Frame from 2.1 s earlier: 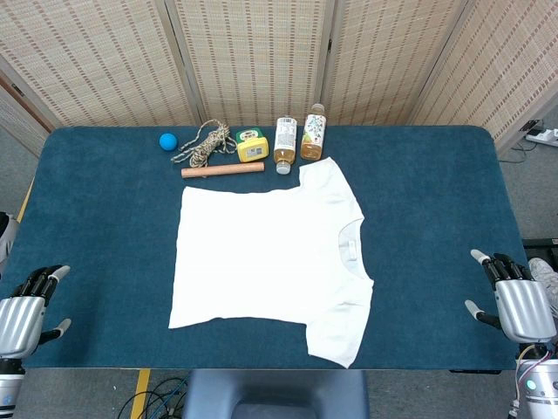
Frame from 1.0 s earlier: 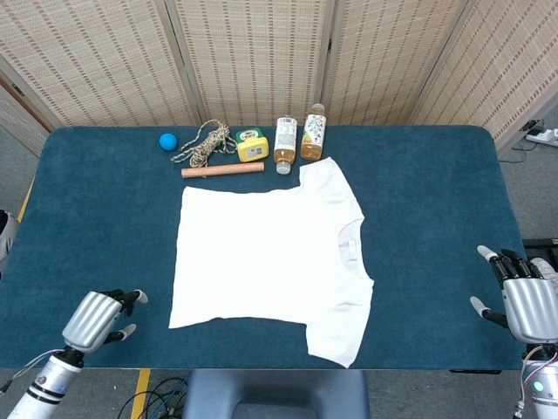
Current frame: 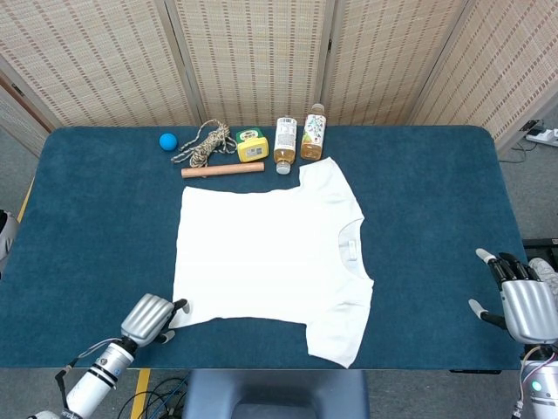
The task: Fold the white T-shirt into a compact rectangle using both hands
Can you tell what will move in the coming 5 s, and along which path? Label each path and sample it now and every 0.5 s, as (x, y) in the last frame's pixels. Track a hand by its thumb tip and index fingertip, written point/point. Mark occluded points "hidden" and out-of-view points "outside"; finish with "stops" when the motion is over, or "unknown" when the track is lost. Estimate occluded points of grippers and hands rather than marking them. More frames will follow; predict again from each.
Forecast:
left robot hand: (173, 333)/(187, 311) (175, 328)/(188, 308) (179, 324)/(191, 308) (182, 317)/(189, 310) (183, 316)/(189, 310) (181, 318)/(186, 313) (178, 318)/(183, 313) stops
right robot hand: (471, 302)/(478, 251) (474, 303)/(481, 252) (474, 304)/(483, 253) (472, 304)/(479, 254) (444, 308)/(440, 264) (398, 324)/(386, 298) (379, 328)/(369, 311) (373, 326)/(363, 309) (368, 323)/(357, 307) (362, 320)/(351, 307) (358, 316)/(351, 306)

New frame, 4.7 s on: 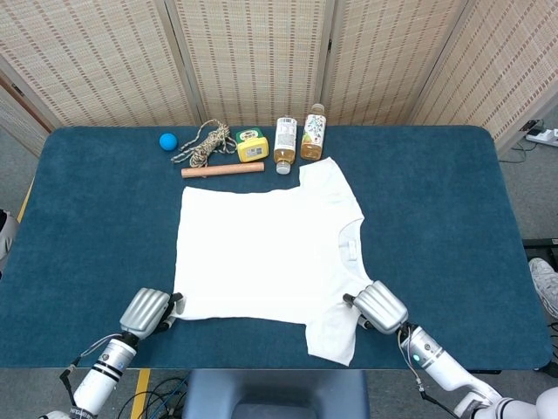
white T-shirt: (275, 257) (274, 257) (274, 263) (274, 285) (273, 307) (273, 319) (273, 308) (274, 297) (275, 292) (276, 289) (275, 286)
left robot hand: (174, 317)/(180, 312) (174, 316)/(180, 310) (165, 324)/(170, 318) (148, 346)/(153, 340) (132, 368)/(137, 362) (126, 377)/(131, 371) (144, 345)/(149, 339) (163, 311)/(167, 306) (173, 291)/(178, 285) (180, 276)/(187, 270) (182, 269)/(188, 263)
right robot hand: (358, 318)/(349, 306) (358, 315)/(352, 307) (371, 322)/(366, 315) (390, 342)/(383, 334) (402, 364)/(396, 355) (408, 375)/(402, 366) (400, 356)/(394, 347) (389, 331)/(382, 323) (378, 311)/(371, 301) (371, 298)/(364, 287) (369, 288)/(362, 277)

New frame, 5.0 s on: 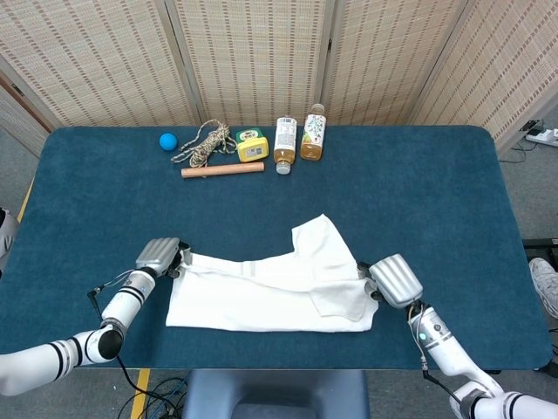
left robot hand: (182, 269)/(188, 263) (183, 265)/(189, 259) (180, 264)/(187, 257) (177, 265)/(184, 248) (175, 268)/(181, 221) (171, 267)/(172, 220) (165, 268)/(165, 219) (159, 269)/(160, 220) (155, 270)/(155, 222) (151, 270)/(149, 220) (145, 270)/(143, 220)
right robot hand: (369, 288)/(362, 277) (365, 281)/(358, 270) (361, 273)/(354, 262) (357, 266)/(351, 255) (357, 263)/(350, 251) (356, 263)/(344, 231) (363, 269)/(344, 222) (363, 284)/(344, 248) (355, 297)/(340, 281) (347, 282)/(338, 272) (339, 255)/(332, 246)

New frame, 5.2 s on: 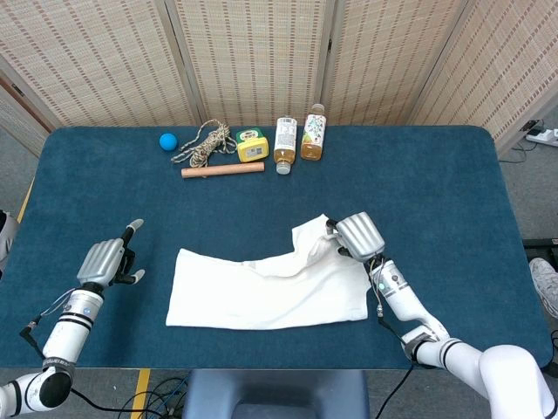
left robot hand: (143, 271)/(141, 221) (140, 273)/(138, 222) (137, 274)/(135, 223) (132, 275)/(129, 224) (132, 277)/(128, 226) (133, 277)/(130, 227) (135, 278)/(133, 227) (134, 278)/(131, 227) (134, 278)/(132, 228) stops
right robot hand: (336, 243)/(330, 233) (334, 234)/(329, 223) (329, 229)/(321, 212) (322, 226)/(308, 196) (323, 232)/(310, 208) (322, 229)/(312, 215) (324, 231)/(319, 223) (324, 232)/(318, 223) (332, 252)/(326, 244) (344, 276)/(335, 263) (350, 291)/(332, 266)

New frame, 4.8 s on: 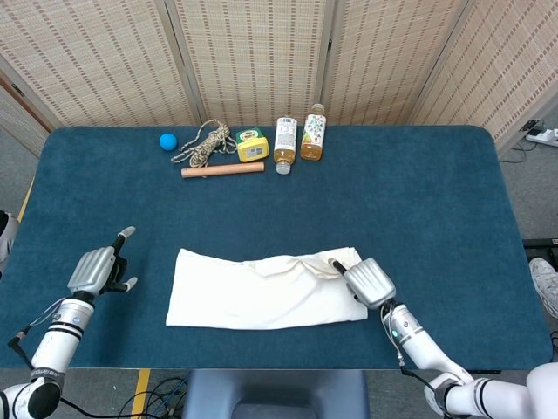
left robot hand: (136, 278)/(134, 229) (137, 278)/(136, 228) (142, 280)/(151, 238) (151, 284)/(169, 255) (164, 287)/(183, 270) (171, 287)/(188, 274) (175, 287)/(193, 275) (180, 285)/(197, 273) (184, 285)/(194, 278) (187, 285)/(194, 282) (176, 285)/(183, 282)
right robot hand: (348, 286)/(330, 261) (352, 297)/(336, 273) (374, 275)/(357, 247) (397, 262)/(381, 230) (413, 271)/(399, 237) (421, 273)/(408, 239) (423, 274)/(411, 240) stops

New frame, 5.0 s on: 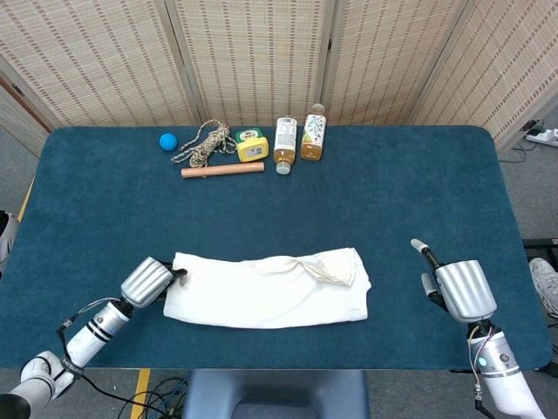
white T-shirt: (267, 290) (235, 288) (213, 287) (225, 287) (242, 287) (254, 287) (258, 287) stops
left robot hand: (176, 285)/(183, 282) (138, 282)/(145, 277) (117, 279)/(124, 274) (154, 275)/(161, 269) (202, 271)/(209, 265) (241, 277)/(248, 271) (263, 282)/(270, 276) (280, 286)/(287, 280) (290, 289)/(302, 271) (298, 287)/(315, 256) (303, 284)/(323, 244)
right robot hand: (425, 276)/(413, 242) (420, 275)/(408, 242) (419, 275)/(407, 241) (429, 275)/(418, 240) (442, 274)/(433, 239) (452, 271)/(444, 235) (456, 274)/(449, 237) (458, 277)/(451, 240) (461, 279)/(454, 242) stops

